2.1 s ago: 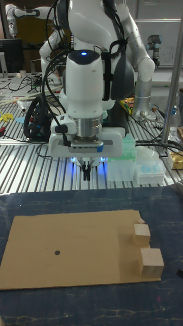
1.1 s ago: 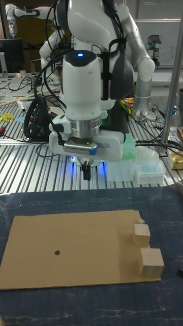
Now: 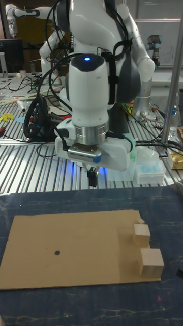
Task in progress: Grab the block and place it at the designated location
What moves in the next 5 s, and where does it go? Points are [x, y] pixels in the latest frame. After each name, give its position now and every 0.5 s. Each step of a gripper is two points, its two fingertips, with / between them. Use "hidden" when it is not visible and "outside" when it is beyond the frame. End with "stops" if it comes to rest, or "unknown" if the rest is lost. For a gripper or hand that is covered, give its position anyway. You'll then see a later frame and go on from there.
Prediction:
robot gripper: [91, 186]/[94, 187] [91, 186]/[94, 187] [91, 186]/[94, 187] [92, 187]/[96, 188] [101, 190]/[104, 191] [112, 197]/[115, 198] [122, 204]/[126, 205] [131, 210]/[135, 211] [133, 211]/[137, 212] [134, 212]/[138, 212] [135, 213]/[139, 214]

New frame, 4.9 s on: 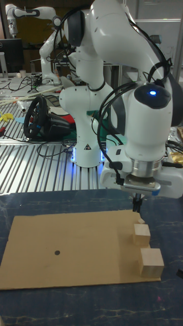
robot gripper: [134, 211]/[138, 212] [139, 218]/[143, 219] [144, 224]/[148, 225] [149, 231]/[153, 231] [150, 237]/[154, 238] [152, 245]/[155, 246] [152, 249]/[156, 250] [152, 252]/[156, 253] [152, 254]/[156, 255] [152, 256]/[156, 256] [149, 256]/[159, 257]

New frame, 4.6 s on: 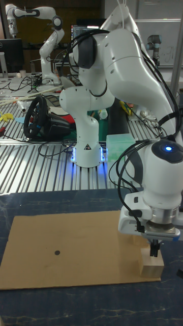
large wooden cube: [151, 263] [151, 263] [151, 263] [151, 263] [151, 263] [151, 263] [151, 263] [151, 263] [151, 263] [150, 262] [144, 256]
robot gripper: [152, 256]/[156, 257] [148, 256]/[159, 257] [145, 255]/[163, 257] [141, 255]/[166, 257] [138, 256]/[169, 259] [136, 257]/[170, 261] [136, 259]/[169, 263] [136, 260]/[168, 263] [138, 260]/[166, 263] [139, 259]/[163, 262] [132, 253]/[156, 256]

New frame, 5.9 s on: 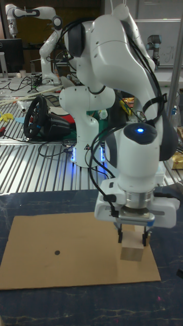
large wooden cube: [132, 246] [122, 245] [122, 245] [121, 245] [120, 245] [115, 245] [102, 244] [83, 242] [71, 240] [67, 240] [64, 240]
robot gripper: [120, 243]/[144, 246] [110, 241]/[134, 244] [110, 241]/[133, 245] [109, 239]/[132, 246] [109, 238]/[131, 247] [104, 239]/[126, 247] [91, 239]/[113, 245] [72, 238]/[95, 242] [60, 237]/[82, 241] [57, 236]/[79, 240] [54, 236]/[76, 240]

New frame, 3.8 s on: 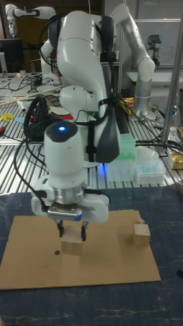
large wooden cube: [72, 241] [69, 240] [65, 240] [62, 239] [60, 240] [58, 240] [56, 241] [56, 244] [56, 246] stops
robot gripper: [61, 237]/[84, 241] [58, 236]/[80, 241] [55, 236]/[77, 240] [52, 235]/[73, 240] [50, 236]/[71, 241] [47, 236]/[68, 241] [45, 237]/[65, 242] [45, 239]/[65, 244] [45, 242]/[65, 246] stops

